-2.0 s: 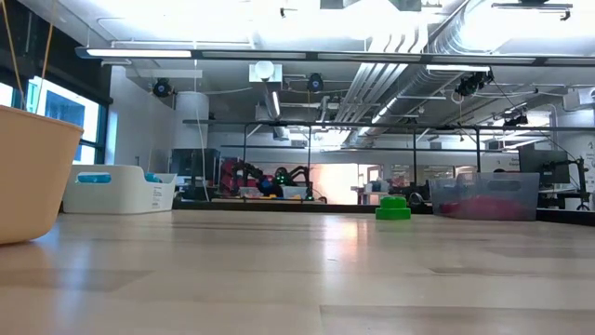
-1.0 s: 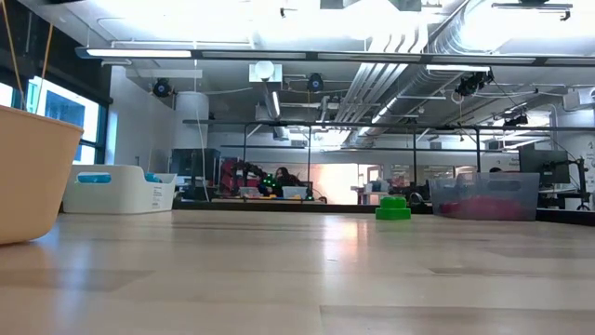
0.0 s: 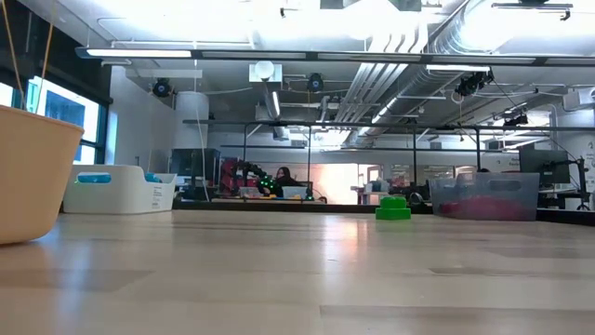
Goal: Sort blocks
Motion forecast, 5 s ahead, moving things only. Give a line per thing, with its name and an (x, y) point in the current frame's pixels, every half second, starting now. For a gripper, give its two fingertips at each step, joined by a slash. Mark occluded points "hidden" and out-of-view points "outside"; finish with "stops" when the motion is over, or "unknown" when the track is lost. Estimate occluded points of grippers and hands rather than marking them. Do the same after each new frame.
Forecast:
green block: (393, 208) (393, 208) (393, 208) (393, 208) (393, 208) (376, 142) (352, 51) (271, 30) (174, 27) (49, 14) (4, 14)
robot's left gripper: outside outside outside (242, 47)/(252, 29) (248, 84)/(253, 65) (237, 71)/(238, 48) (255, 35)/(248, 6) outside outside outside outside
robot's right gripper: outside outside/(390, 25) (379, 164)/(407, 169) (384, 187)/(411, 192) (381, 210)/(411, 213) (393, 212)/(397, 212) (353, 87)/(354, 88) outside (171, 15)/(171, 16) (62, 10)/(62, 11) outside

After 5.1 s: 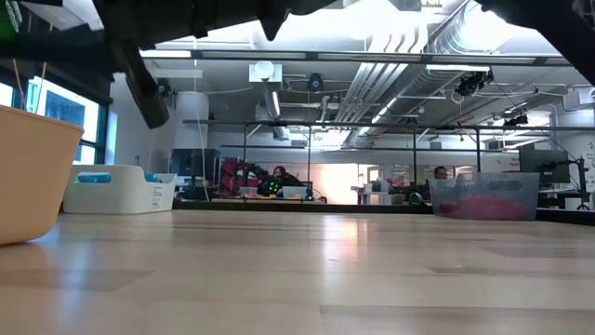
robot's left gripper: outside outside outside outside (143, 4)/(143, 3) (149, 24)/(148, 23) (149, 26)/(148, 25) (149, 25)/(148, 24) (149, 27)/(149, 26) (141, 32)/(141, 31) (144, 76)/(144, 75)
robot's right gripper: outside outside (266, 81)/(272, 98) (357, 2)/(357, 3) outside outside (472, 16)/(472, 16) (471, 43)/(471, 43) (474, 147)/(474, 147) (479, 119)/(479, 119) (481, 65)/(481, 65)

